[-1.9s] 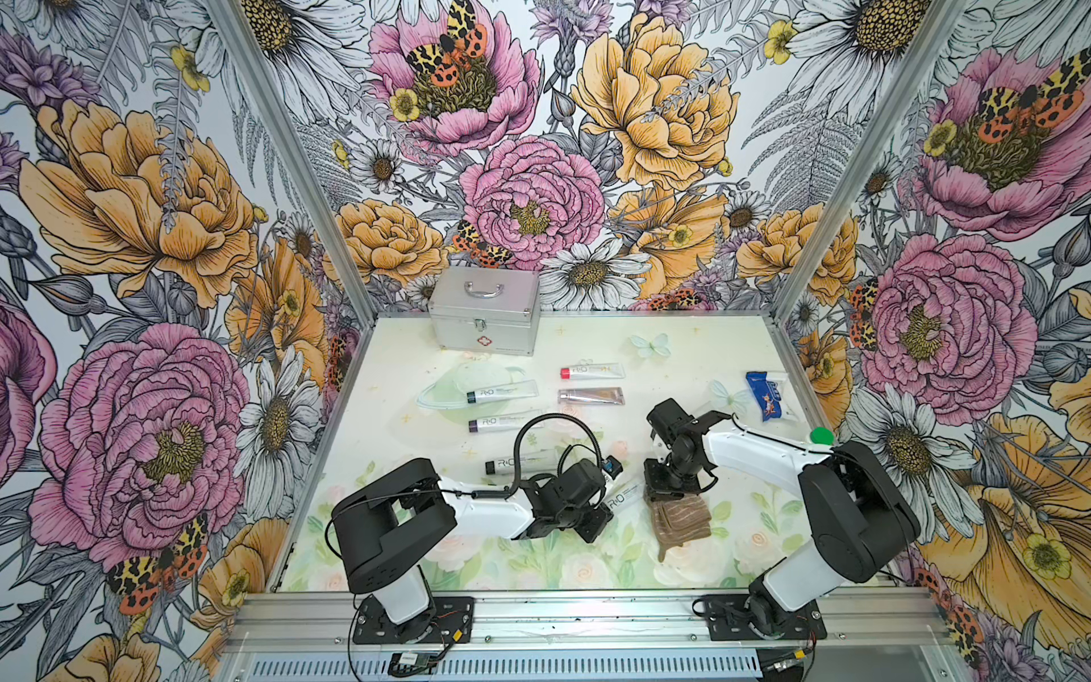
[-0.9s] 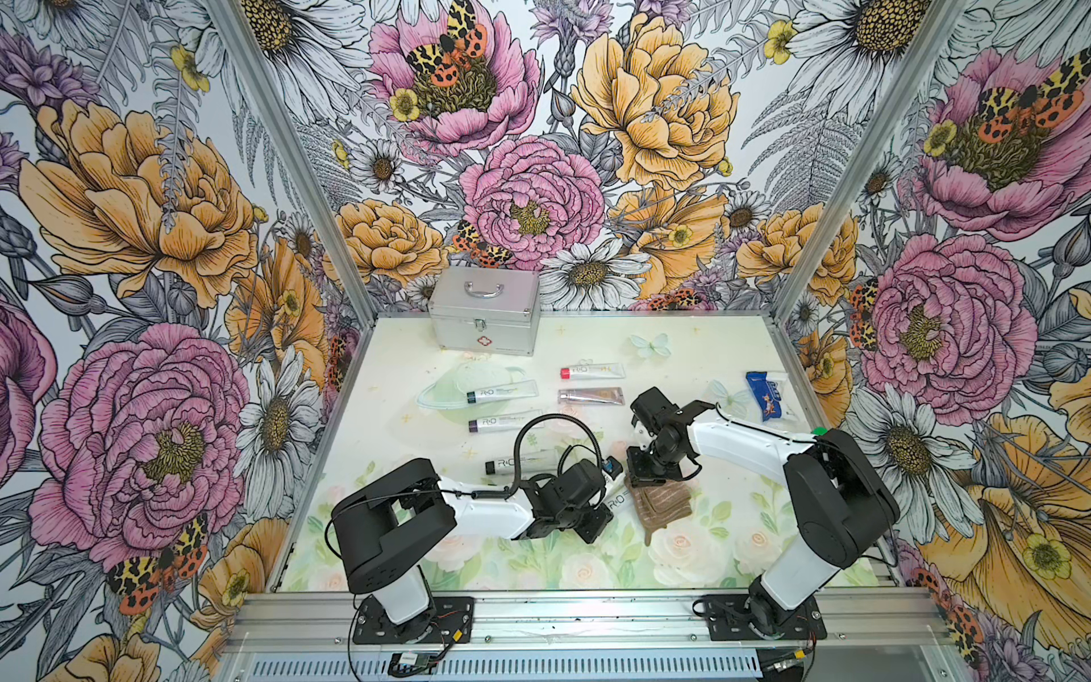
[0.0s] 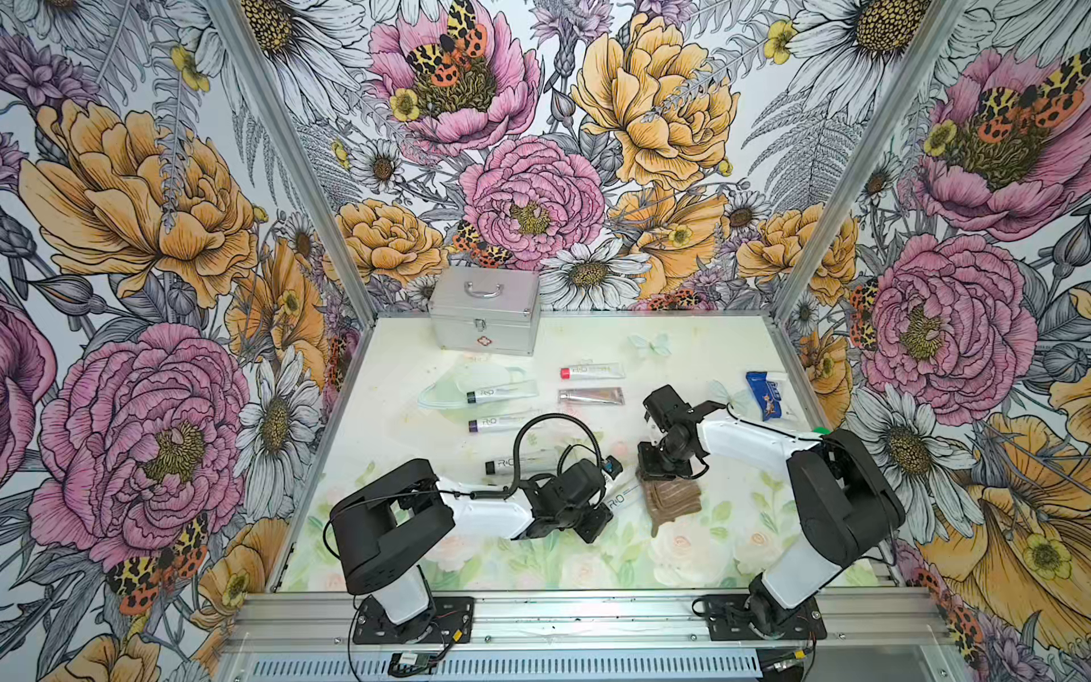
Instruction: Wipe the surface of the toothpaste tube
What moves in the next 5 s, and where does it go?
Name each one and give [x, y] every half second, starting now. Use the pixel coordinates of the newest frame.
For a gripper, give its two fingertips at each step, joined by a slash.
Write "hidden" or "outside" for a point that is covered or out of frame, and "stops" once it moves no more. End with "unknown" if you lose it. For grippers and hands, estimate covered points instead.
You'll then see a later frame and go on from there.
brown cloth: [668, 496] [664, 502] [663, 506] [699, 518] stops
white tube with dark cap: [617, 500] [617, 500] [617, 500] [614, 477] [629, 431] [649, 416] [670, 421] stops
left gripper: [595, 506]/[605, 518] [595, 506]/[605, 518] [595, 506]/[605, 518] [586, 488]/[597, 500] [607, 438]/[615, 450] [627, 421]/[636, 433] [648, 425]/[656, 442] [624, 401]/[622, 419] [581, 380]/[578, 399] [578, 384]/[575, 402] [579, 395]/[583, 409]
right gripper: [641, 469]/[648, 477] [634, 476]/[641, 485] [632, 481]/[639, 489] [668, 489]/[675, 498] stops

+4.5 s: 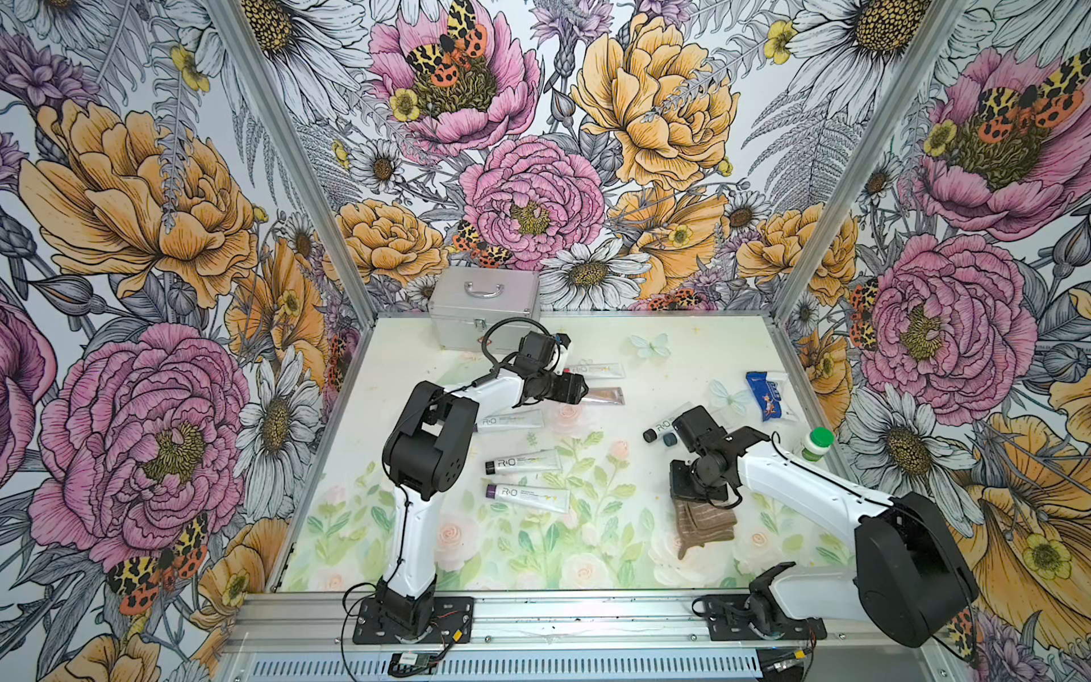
brown cloth: [702, 522] [701, 521] [699, 520] [698, 520] [694, 518] [686, 516] [673, 516] [660, 515] [671, 506] [661, 506] [670, 504]
metallic pink tube: [592, 396] [592, 397] [590, 398] [593, 410] [615, 459] [622, 491] [623, 497] stops
left gripper: [578, 384]/[575, 402] [579, 395]/[583, 409] [576, 404]/[586, 414] [577, 417]/[587, 427] [592, 469]/[602, 479] [594, 502]/[604, 514] [596, 507]/[606, 519] stops
right gripper: [673, 493]/[680, 501] [672, 492]/[679, 500] [671, 491]/[677, 500] [669, 491]/[676, 499] [665, 489]/[672, 497] [659, 486]/[666, 494] [647, 486]/[653, 494] [634, 486]/[641, 494] [643, 479]/[650, 487] stops

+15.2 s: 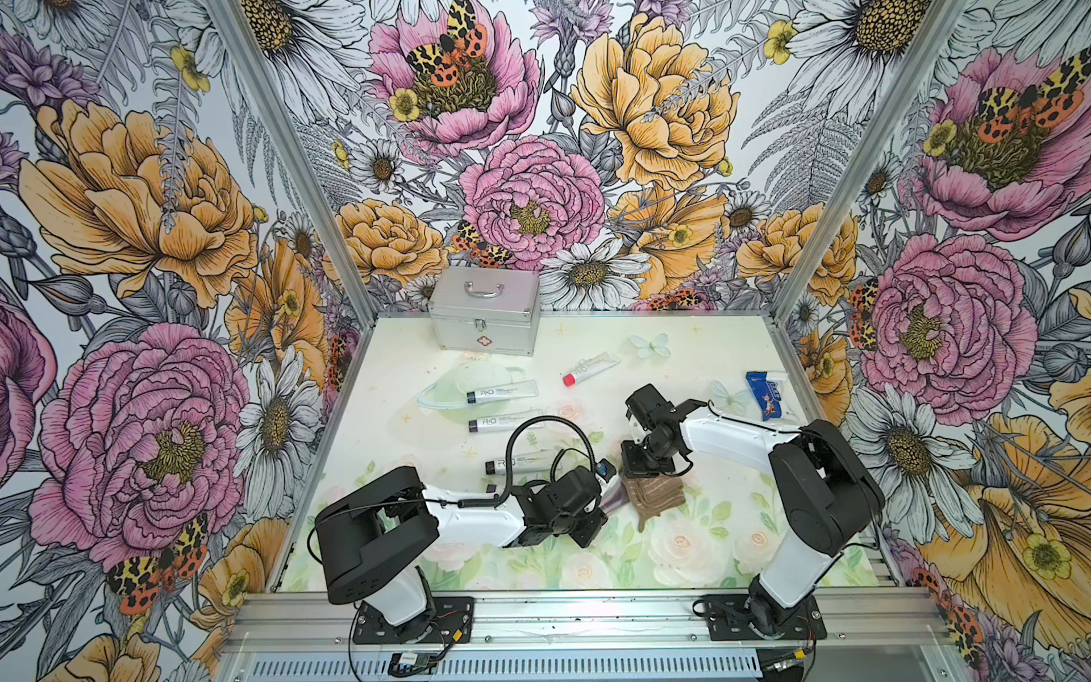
brown cloth: [653, 491] [661, 500] [651, 503] [659, 505] [658, 514] [676, 517] [695, 529] stops
metallic pink tube: [614, 498] [615, 501] [615, 501] [615, 502] [615, 502] [614, 488] [611, 457] [622, 427] [643, 416] [653, 413] [653, 413]
left gripper: [592, 510]/[602, 522] [590, 513]/[600, 525] [590, 513]/[600, 525] [590, 513]/[600, 525] [590, 513]/[600, 525] [589, 500]/[600, 512] [588, 468]/[599, 479] [603, 434]/[613, 444] [626, 420]/[634, 432] [627, 398]/[630, 414] [602, 370]/[597, 389]
right gripper: [626, 467]/[632, 476] [629, 477]/[636, 486] [622, 481]/[629, 489] [631, 482]/[638, 491] [629, 490]/[636, 499] [646, 490]/[653, 499] [665, 501]/[671, 509] stops

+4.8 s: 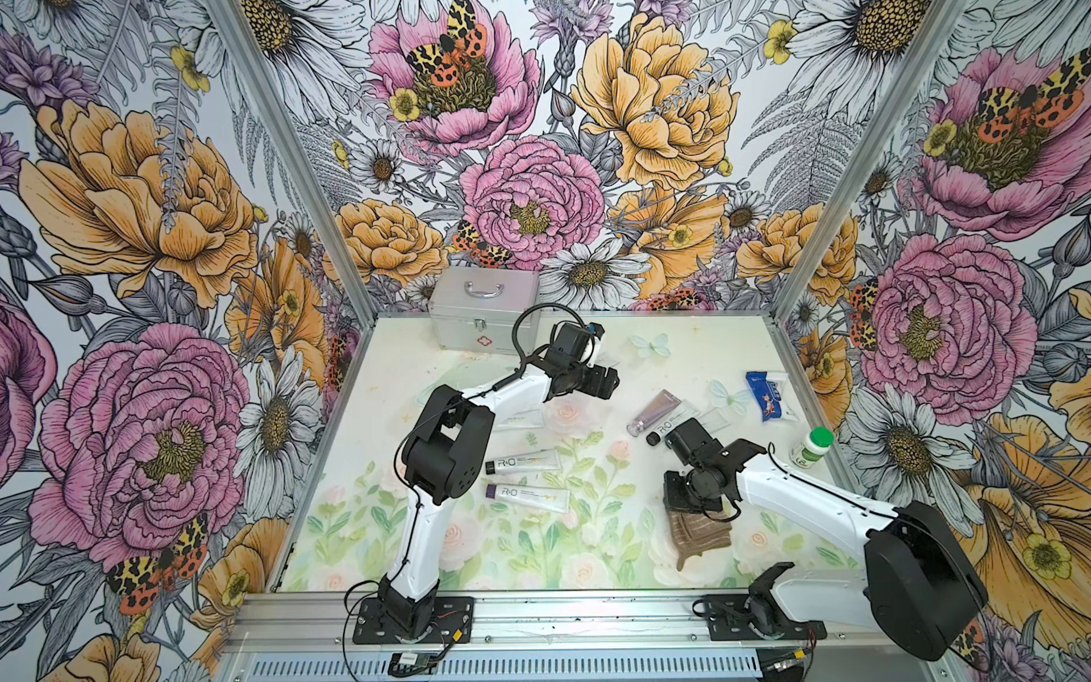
brown cloth: [699, 532] [701, 534] [701, 534] [701, 535] [701, 535] [695, 529] [692, 522] [687, 516] [678, 513] [676, 510] [675, 505]
white tube with red cap: [590, 368] [590, 368] [589, 369] [589, 371] [588, 372] [600, 421] [618, 467] [637, 496] [640, 503] [637, 507] [631, 509]
left gripper: [612, 373]/[607, 392] [586, 365]/[581, 384] [582, 369]/[582, 385] [578, 374]/[582, 386] [575, 379]/[583, 387] [583, 429]/[593, 438] [596, 476]/[607, 487] [611, 505]/[622, 517] [615, 513]/[625, 524] [612, 517]/[622, 528] [607, 519]/[617, 529]
right gripper: [668, 503]/[675, 511] [670, 505]/[677, 513] [670, 505]/[677, 514] [670, 506]/[677, 514] [670, 506]/[677, 515] [666, 500]/[673, 509] [664, 493]/[671, 501] [661, 486]/[668, 494] [653, 483]/[660, 491] stops

